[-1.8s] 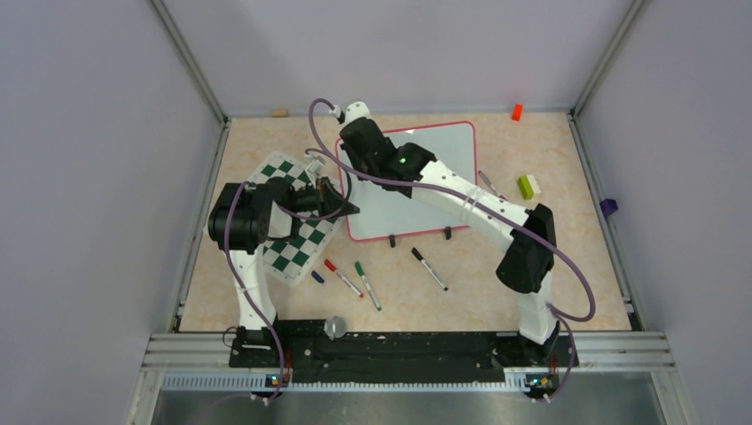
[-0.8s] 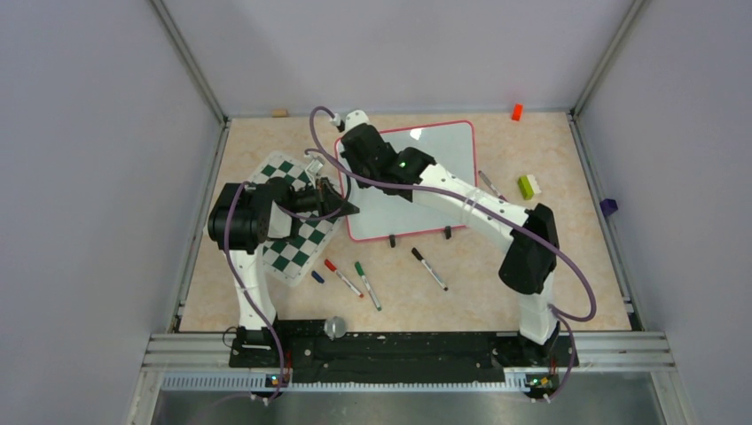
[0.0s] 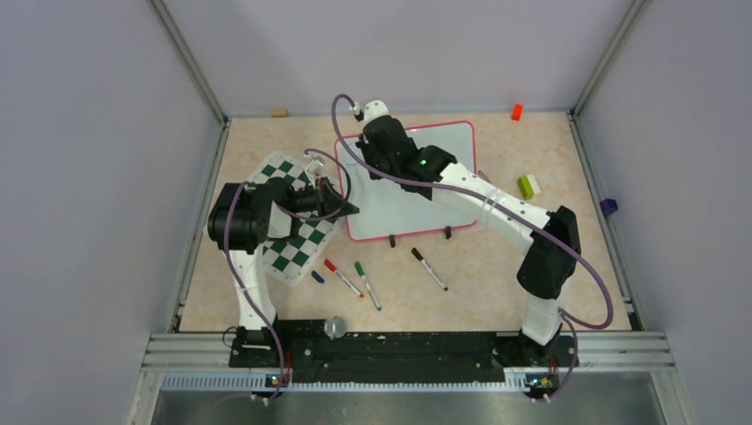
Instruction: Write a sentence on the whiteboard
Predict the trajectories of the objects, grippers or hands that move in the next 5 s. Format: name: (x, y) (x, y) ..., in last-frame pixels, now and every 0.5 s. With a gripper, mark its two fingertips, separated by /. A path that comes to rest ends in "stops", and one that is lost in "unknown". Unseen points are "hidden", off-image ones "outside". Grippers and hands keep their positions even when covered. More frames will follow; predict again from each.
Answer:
robot's right gripper: (369, 162)/(371, 161) (370, 155)/(372, 155) (368, 158)/(370, 158) (369, 158)/(371, 157) (372, 159)/(374, 158) (373, 156)/(375, 156) (371, 145)/(373, 145) (369, 145)/(370, 145) (370, 147)/(371, 146) (372, 156)/(374, 155) (379, 168)/(381, 167)

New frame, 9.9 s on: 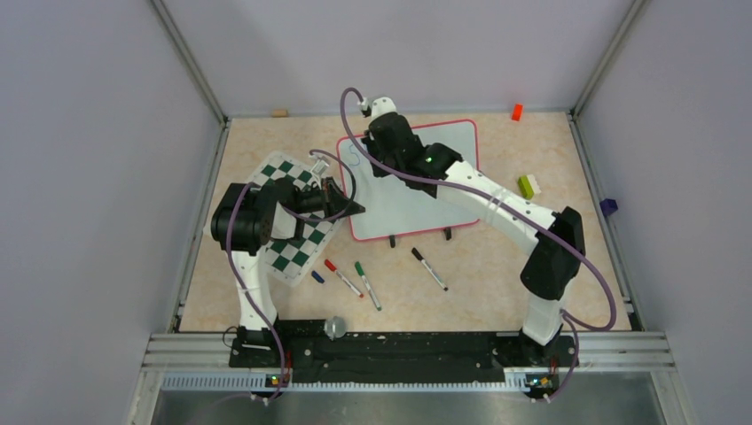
robot's right gripper: (373, 160)/(374, 159) (373, 159)/(374, 158) (376, 158)/(378, 157) (377, 157)/(379, 156) (382, 156)/(383, 156) (389, 156)/(390, 155) (393, 166)/(395, 165) (393, 164)/(395, 163) (393, 163)/(394, 162) (392, 160)/(393, 160) (392, 156)/(393, 155)

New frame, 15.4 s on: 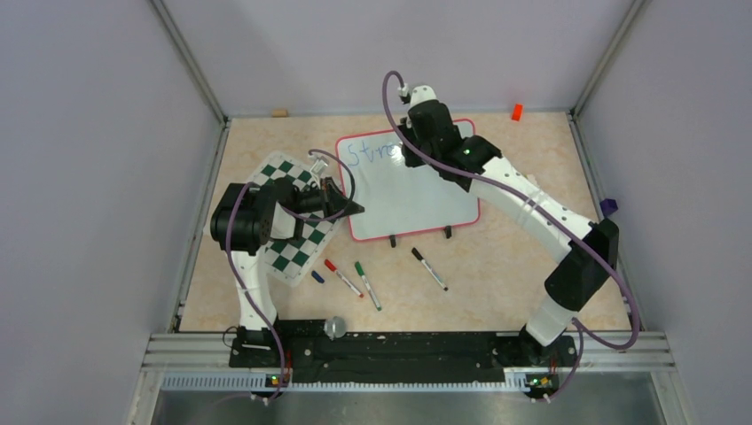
robot's right gripper: (406, 149)/(407, 149) (410, 149)/(411, 149) (409, 150)/(411, 149) (409, 150)/(411, 149) (410, 159)/(412, 159) (409, 151)/(410, 151) (412, 147)/(413, 146) (414, 151)/(416, 150) (418, 158)/(419, 157) (421, 152)/(423, 152) (425, 142)/(427, 142)

